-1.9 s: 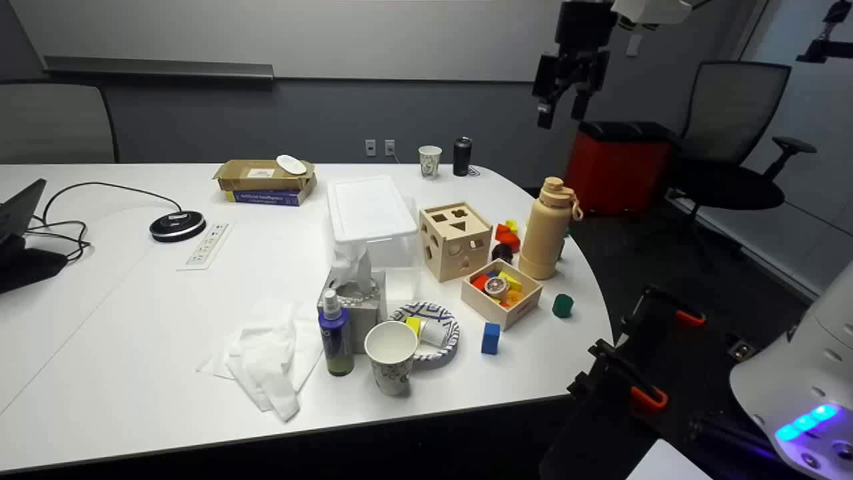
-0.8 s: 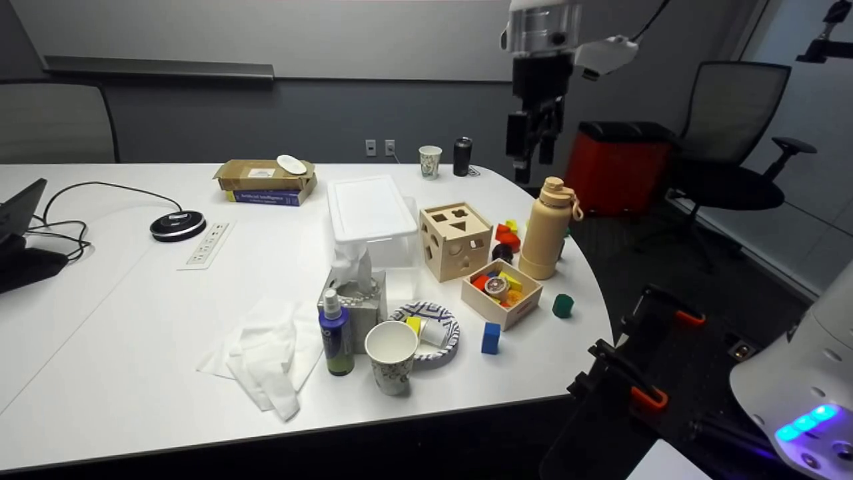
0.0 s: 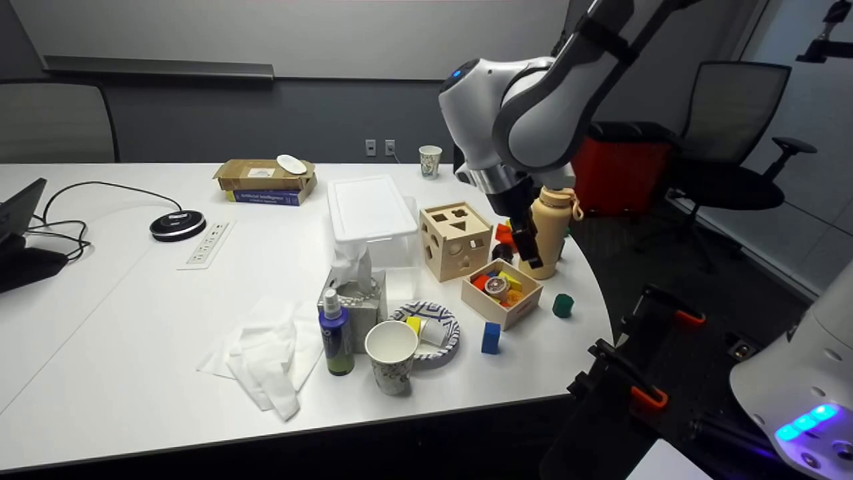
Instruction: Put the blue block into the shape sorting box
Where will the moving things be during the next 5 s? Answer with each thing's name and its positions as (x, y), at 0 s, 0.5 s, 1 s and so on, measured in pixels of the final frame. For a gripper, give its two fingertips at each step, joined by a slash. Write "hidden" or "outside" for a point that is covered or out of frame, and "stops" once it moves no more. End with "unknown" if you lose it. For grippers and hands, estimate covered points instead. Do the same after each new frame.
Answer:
gripper: (531, 235)/(536, 265) (516, 264)/(528, 295) (497, 283)/(510, 315) (486, 294)/(499, 327) (488, 300)/(495, 335) (491, 307)/(493, 342) (485, 311)/(484, 345) (484, 311)/(484, 345) (486, 314)/(485, 347) (488, 324)/(487, 344) (490, 327)/(490, 339)

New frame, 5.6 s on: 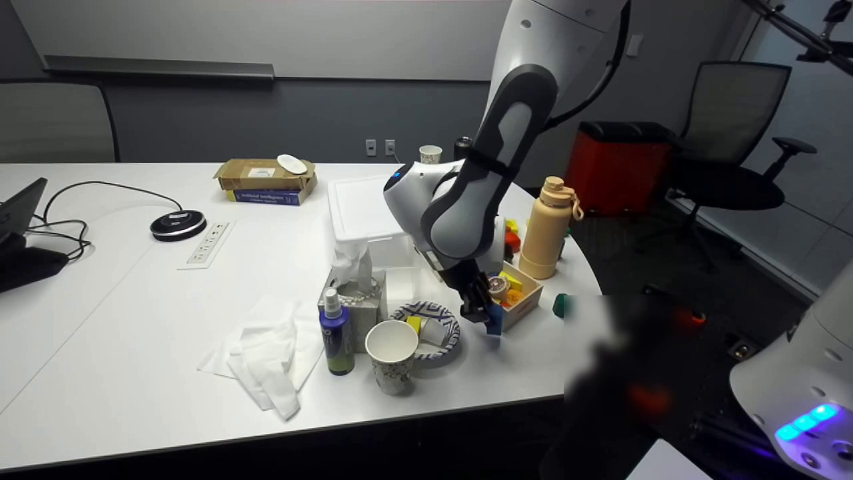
blue block: (493, 320) (466, 271) (456, 207) (446, 184) (441, 180) (441, 188) (441, 197) (443, 204) stops
gripper: (492, 313)/(491, 324) (466, 267)/(462, 277) (457, 201)/(450, 208) (452, 170)/(444, 174) (439, 182)/(431, 186) (437, 190)/(428, 194) (445, 194)/(436, 197) (447, 201)/(437, 205) stops

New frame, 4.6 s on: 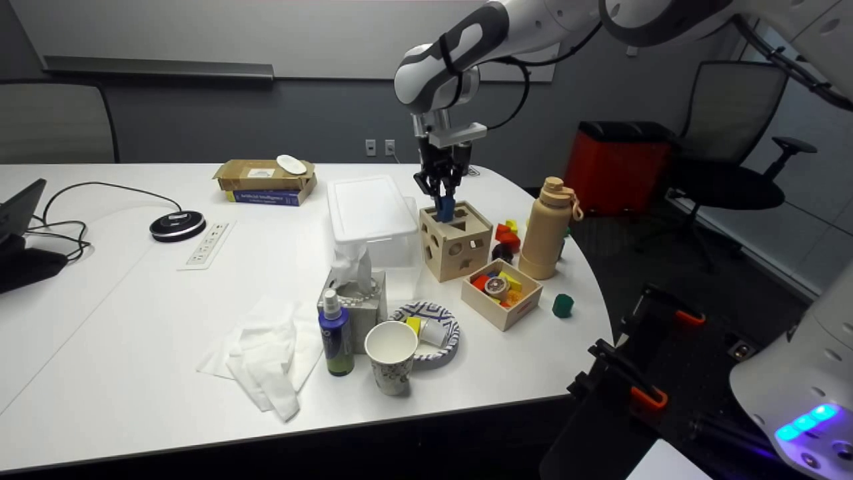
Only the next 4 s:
gripper: (450, 205)/(440, 209) (447, 204)/(438, 208) (445, 204)/(436, 207) (446, 213)/(436, 217) (445, 213)/(435, 217) (451, 206)/(427, 214) (450, 201)/(423, 210) (448, 179)/(420, 190) (458, 160)/(429, 172)

